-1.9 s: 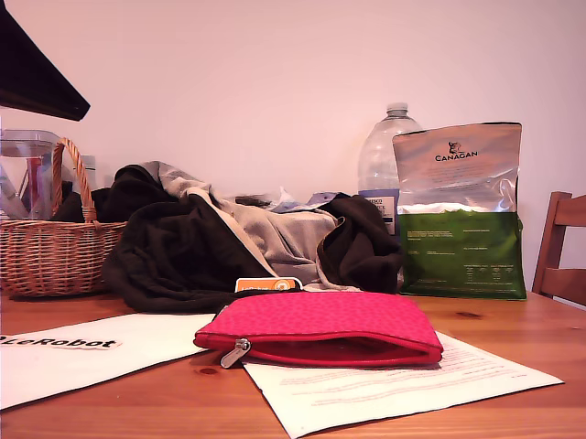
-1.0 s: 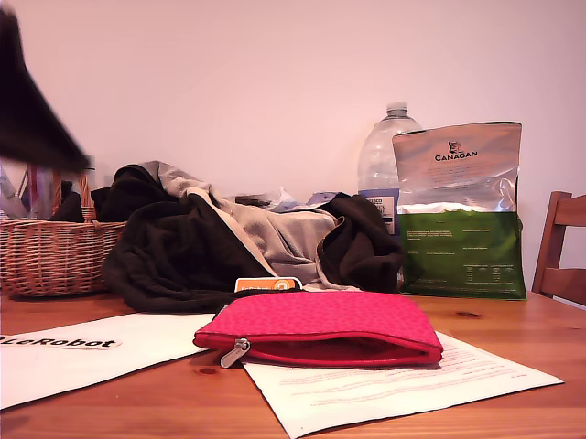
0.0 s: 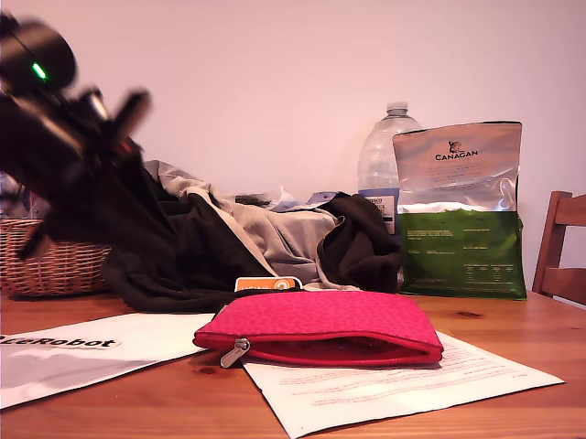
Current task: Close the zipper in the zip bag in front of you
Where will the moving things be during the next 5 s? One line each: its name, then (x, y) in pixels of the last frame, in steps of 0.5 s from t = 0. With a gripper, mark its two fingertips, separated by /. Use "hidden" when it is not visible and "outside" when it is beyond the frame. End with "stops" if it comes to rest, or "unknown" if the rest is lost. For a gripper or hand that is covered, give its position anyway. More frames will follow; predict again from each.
pink zippered pouch: (320, 329) (320, 329) (324, 329) (330, 328) (336, 328) (355, 322) (362, 310) (350, 283) (342, 264) stops
white printed paper sheet: (364, 368) (364, 368) (369, 367) (377, 366) (385, 364) (398, 363) (401, 364) (376, 366) (357, 368) (355, 368) (353, 370)
robot's left gripper: (172, 257)/(179, 249) (191, 319)/(205, 303) (205, 334)/(220, 317) (207, 345)/(222, 329) (220, 359)/(236, 342) (252, 325)/(254, 322) (265, 283)/(266, 280) (266, 212)/(267, 208) (268, 201)/(269, 198) (268, 198)/(269, 194) (269, 195)/(270, 192)
robot's right gripper: outside outside outside outside outside outside (583, 64)/(584, 64) (518, 33)/(526, 33) (364, 159)/(382, 138) (312, 239)/(334, 211) (303, 232)/(309, 225)

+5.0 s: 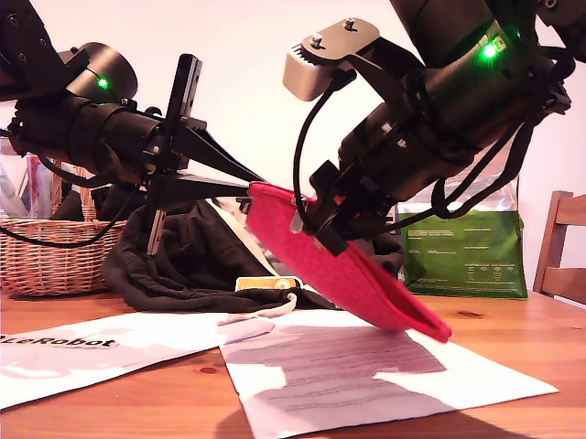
pink zippered pouch: (342, 263) (343, 265) (343, 267) (342, 268) (335, 266) (327, 265) (323, 263) (320, 259) (320, 254) (320, 254) (319, 234)
white printed paper sheet: (353, 370) (356, 370) (368, 368) (369, 368) (355, 369) (342, 370) (331, 369) (323, 367) (323, 367) (322, 367) (311, 370)
robot's left gripper: (269, 195)/(270, 192) (264, 202)/(272, 167) (224, 156)/(228, 134) (222, 124)/(222, 124) (229, 198)/(226, 205) (235, 211)/(223, 227) (258, 211)/(249, 226) (263, 225)/(262, 227) (271, 222)/(271, 223) (272, 221)/(271, 222) (273, 184)/(272, 185)
robot's right gripper: (303, 232)/(309, 225) (308, 235)/(309, 234) (310, 241)/(311, 240) (309, 242)/(310, 241) (301, 254)/(302, 252) (291, 236)/(292, 235) (289, 238)/(290, 237) (295, 238)/(296, 237) (315, 218)/(321, 210) (341, 107)/(358, 111) (307, 112)/(327, 132)

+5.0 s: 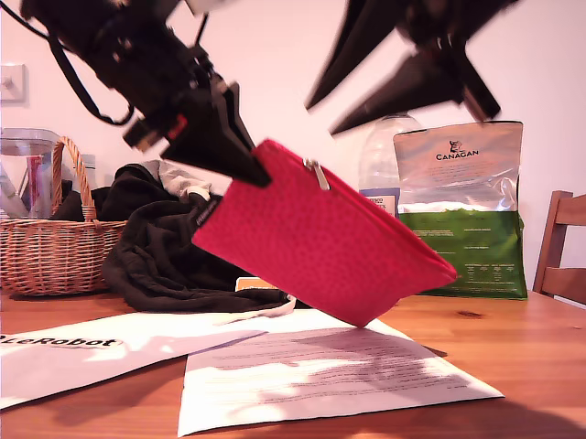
pink zippered pouch: (319, 234) (295, 192) (289, 185) (289, 192) (287, 193) (284, 193) (283, 196) (284, 196) (285, 194) (291, 192) (285, 191)
robot's left gripper: (273, 184)/(272, 185) (273, 97)/(273, 97) (250, 100)/(249, 101) (254, 101)/(253, 102) (253, 101)/(253, 102) (253, 101)/(253, 102) (254, 101)/(253, 102) (254, 100)/(254, 101) (257, 98)/(256, 99) (260, 94)/(260, 94) (256, 98)/(255, 98)
robot's right gripper: (307, 112)/(327, 132) (305, 96)/(323, 118) (307, 72)/(323, 99) (284, 98)/(300, 126) (285, 97)/(301, 124) (297, 92)/(312, 119) (326, 97)/(339, 123) (310, 85)/(323, 114) (305, 95)/(319, 123) (293, 95)/(308, 123) (318, 77)/(331, 106)

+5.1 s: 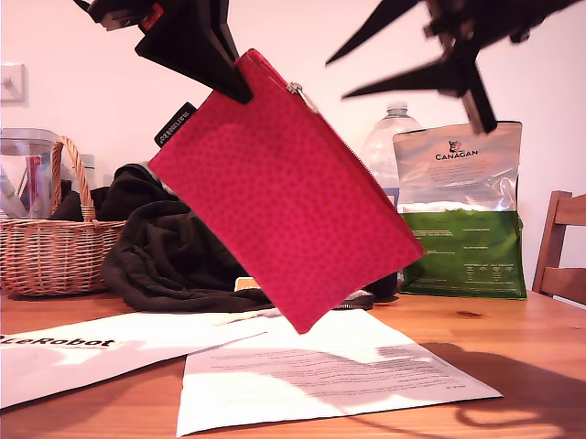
pink zippered pouch: (284, 191) (285, 193) (288, 192) (281, 194) (279, 194) (279, 194) (277, 195) (277, 196) (272, 201) (270, 203) (263, 198)
robot's left gripper: (254, 99)/(254, 99) (254, 99)/(254, 99) (258, 95)/(257, 96) (253, 99)/(253, 100) (252, 100)/(252, 100) (254, 98)/(254, 98) (255, 98)/(255, 98) (252, 102)/(251, 102) (248, 104)/(248, 105) (248, 108)/(248, 108) (238, 107)/(238, 108)
robot's right gripper: (324, 65)/(337, 94) (308, 63)/(322, 93) (301, 73)/(317, 102) (294, 78)/(312, 96) (297, 73)/(310, 72) (300, 90)/(312, 88) (299, 116)/(306, 115) (304, 121)/(308, 120) (310, 123)/(314, 122) (318, 130)/(319, 130) (325, 134)/(326, 134)

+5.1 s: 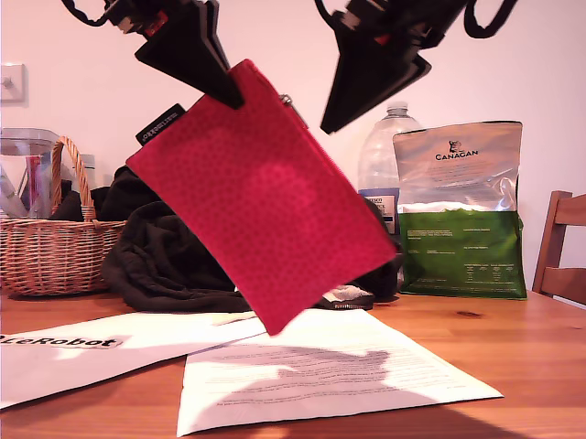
pink zippered pouch: (261, 197) (270, 193) (292, 189) (294, 187) (291, 192) (293, 191) (295, 191) (289, 192) (283, 190) (273, 183) (279, 182)
robot's left gripper: (242, 105)/(241, 106) (250, 100)/(250, 101) (271, 93)/(271, 93) (272, 92)/(271, 93) (271, 93)/(270, 94) (270, 93)/(270, 93) (267, 93)/(267, 93) (260, 95)/(259, 95) (254, 97)/(253, 97) (248, 95)/(247, 96) (258, 91)/(257, 91)
robot's right gripper: (323, 132)/(325, 131) (308, 113)/(318, 109) (311, 113)/(318, 112) (324, 120)/(335, 114) (315, 120)/(320, 114) (321, 122)/(321, 122) (328, 120)/(328, 119) (330, 120)/(331, 120) (334, 121)/(334, 121) (333, 119)/(334, 117) (341, 105)/(351, 111)

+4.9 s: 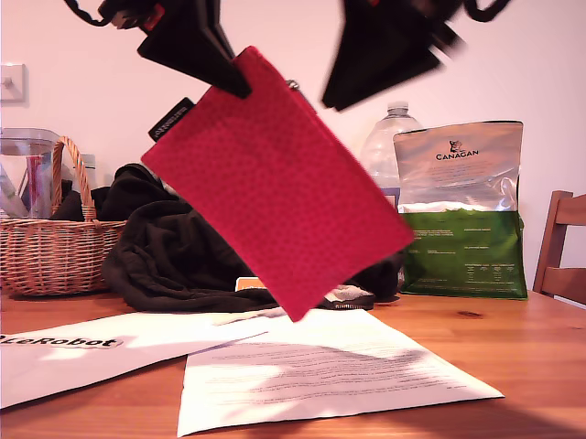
pink zippered pouch: (277, 183) (291, 177) (300, 164) (306, 153) (303, 152) (302, 151) (308, 148) (311, 145) (311, 146) (309, 148) (307, 150)
robot's left gripper: (253, 93)/(252, 93) (265, 86)/(264, 87) (275, 72)/(275, 73) (280, 65)/(280, 65) (278, 65)/(278, 65) (277, 64)/(277, 64) (281, 59)/(281, 59) (283, 56)/(283, 56) (283, 57)/(283, 57) (281, 59)/(281, 59) (279, 61)/(279, 61)
robot's right gripper: (324, 107)/(332, 108) (346, 47)/(354, 64) (330, 34)/(341, 61) (327, 68)/(338, 94) (340, 56)/(350, 81) (344, 62)/(354, 87) (335, 62)/(345, 87) (331, 57)/(341, 82) (325, 45)/(333, 69) (322, 44)/(327, 58) (321, 41)/(325, 53)

